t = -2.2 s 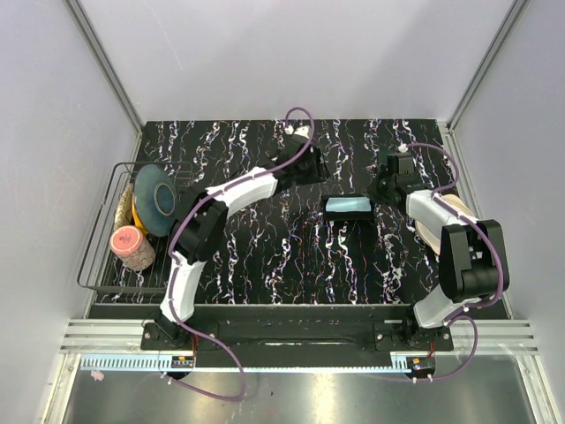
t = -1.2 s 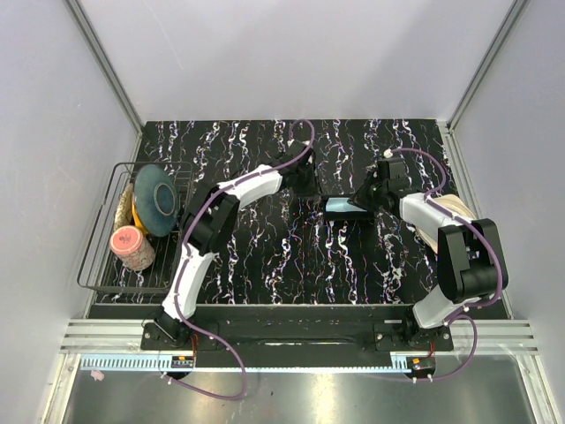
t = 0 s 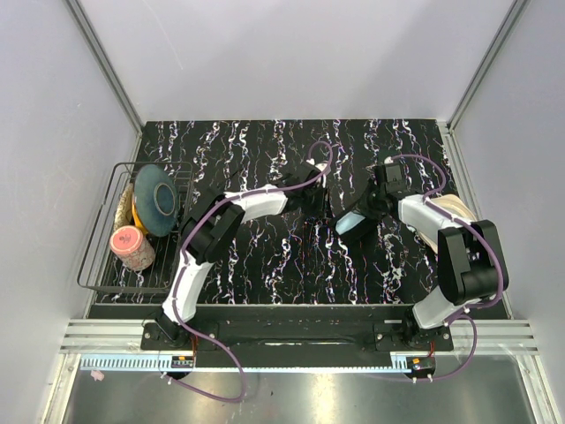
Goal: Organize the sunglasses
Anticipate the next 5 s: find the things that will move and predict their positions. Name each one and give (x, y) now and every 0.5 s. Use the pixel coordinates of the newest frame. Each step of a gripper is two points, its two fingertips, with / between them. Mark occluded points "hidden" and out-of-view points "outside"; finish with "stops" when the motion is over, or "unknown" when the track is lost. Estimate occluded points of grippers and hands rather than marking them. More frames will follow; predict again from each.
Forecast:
left gripper: (331, 217)/(326, 221) (330, 219)/(325, 222) (330, 219)/(325, 222) (330, 219)/(325, 222) (330, 219)/(325, 222) (330, 219)/(325, 222) (331, 219)/(325, 222) (332, 220)/(327, 223) (330, 218)/(326, 221) (306, 202)/(305, 208) (260, 184)/(259, 195)
right gripper: (355, 209)/(359, 213) (351, 220)/(356, 224) (343, 223)/(347, 227) (338, 220)/(343, 225) (342, 220)/(346, 224) (346, 219)/(351, 223) (349, 215)/(353, 219) (354, 205)/(358, 210) (355, 202)/(359, 206) (352, 188)/(357, 193) (291, 177)/(298, 184)

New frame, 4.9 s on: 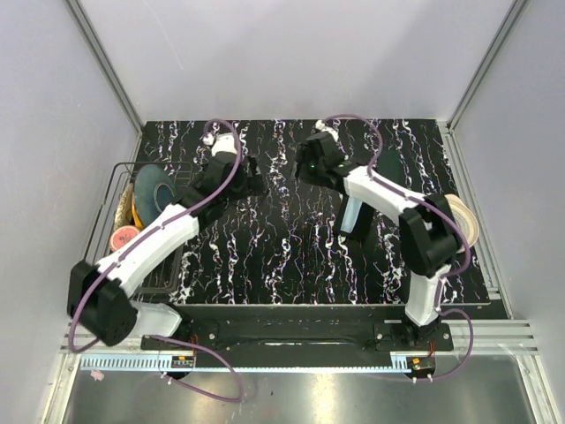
thin-framed dark sunglasses: (252, 186) (252, 186) (252, 186) (255, 186) (278, 173) (298, 166) (300, 192) (310, 227) (304, 238) (293, 234) (290, 230)
left gripper: (264, 183)/(263, 193) (229, 194)/(231, 208) (225, 200)/(226, 214) (227, 200)/(228, 215) (233, 198)/(224, 221) (238, 196)/(225, 226) (238, 202)/(245, 227) (255, 243)/(252, 262) (278, 272)/(272, 283) (306, 266)/(290, 286) (306, 260)/(279, 296)
right gripper: (295, 173)/(301, 181) (262, 202)/(274, 207) (255, 196)/(268, 203) (261, 200)/(266, 202) (295, 185)/(299, 188) (325, 173)/(327, 177) (328, 178)/(329, 182) (317, 208)/(318, 212) (311, 219)/(312, 223) (310, 216)/(311, 219) (312, 205)/(313, 208)

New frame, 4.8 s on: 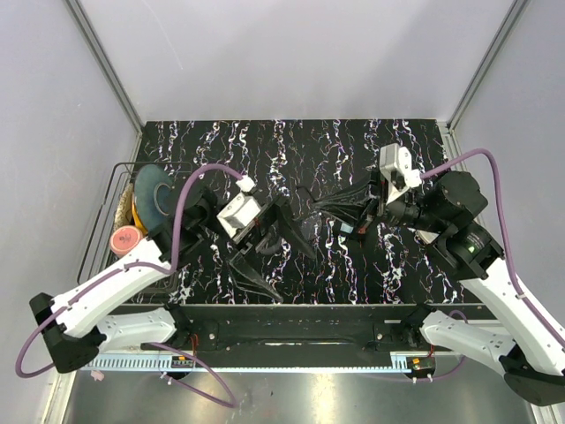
thin-framed dark sunglasses: (289, 230) (292, 231) (306, 246) (322, 270) (316, 278) (314, 280) (307, 266) (302, 256) (305, 245) (304, 259) (302, 260)
left gripper: (315, 257)/(282, 300) (288, 267)/(273, 287) (269, 282)/(265, 287) (273, 295)/(269, 298) (293, 295)/(290, 298) (316, 277)/(300, 296) (312, 227)/(305, 238) (305, 219)/(303, 223) (303, 212)/(301, 216) (297, 236)/(295, 239) (298, 248)/(296, 252)
right gripper: (312, 204)/(313, 208) (314, 206)/(315, 210) (324, 220)/(325, 224) (335, 244)/(336, 249) (328, 253)/(329, 257) (322, 254)/(324, 257) (317, 244)/(318, 247) (311, 234)/(312, 237) (310, 227)/(311, 232) (316, 235)/(317, 239) (313, 237)/(314, 240)

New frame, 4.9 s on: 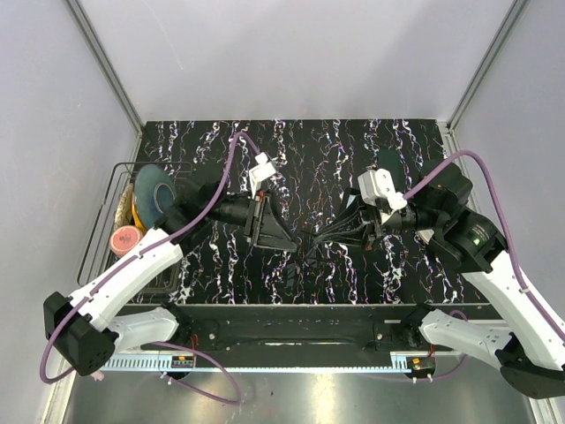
black glasses case with light blue lining: (355, 214) (355, 214) (355, 214) (355, 214) (355, 214) (355, 214) (355, 214) (355, 214) (355, 214) (336, 215) (317, 217)
thin-framed dark sunglasses: (302, 260) (304, 260) (308, 259) (307, 239) (305, 224) (302, 217) (299, 210) (287, 208) (285, 208) (283, 211) (281, 215)
left gripper: (298, 246)/(295, 251) (304, 258)/(300, 261) (305, 260)/(303, 263) (302, 237)/(300, 241) (299, 220)/(297, 223) (297, 212)/(296, 216) (296, 204)/(295, 208) (284, 207)/(283, 210) (283, 208)/(282, 212) (281, 211)/(279, 215) (278, 214)/(276, 218)
right gripper: (313, 237)/(314, 240) (313, 237)/(313, 240) (313, 236)/(313, 239) (337, 215)/(333, 230) (344, 199)/(342, 221) (323, 193)/(333, 216) (301, 187)/(324, 210) (358, 175)/(360, 192) (369, 208)/(372, 216) (350, 213)/(354, 220) (331, 215)/(334, 222)

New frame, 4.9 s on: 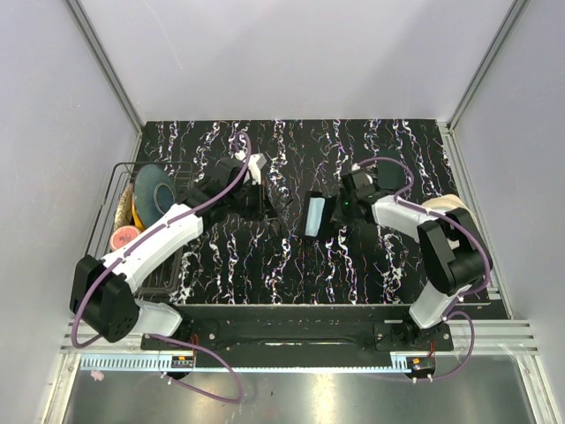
black glasses case with light blue lining: (319, 216) (303, 220) stops
thin-framed dark sunglasses: (282, 215) (279, 215) (292, 219) (296, 219) (299, 219) stops
left gripper: (278, 214)/(276, 217) (279, 217)/(275, 220) (291, 214)/(288, 216) (295, 214)/(291, 215) (298, 215)/(293, 215) (305, 217)/(291, 216) (312, 219)/(290, 215) (294, 215)/(277, 216) (284, 212)/(274, 216) (287, 214)/(279, 218) (288, 215)/(281, 219)
right gripper: (333, 215)/(336, 222) (316, 218)/(321, 225) (318, 203)/(327, 221) (333, 208)/(335, 228) (345, 212)/(342, 233) (345, 212)/(342, 233) (346, 213)/(342, 234) (329, 206)/(333, 221) (312, 208)/(318, 215) (307, 212)/(313, 218) (304, 213)/(311, 218)

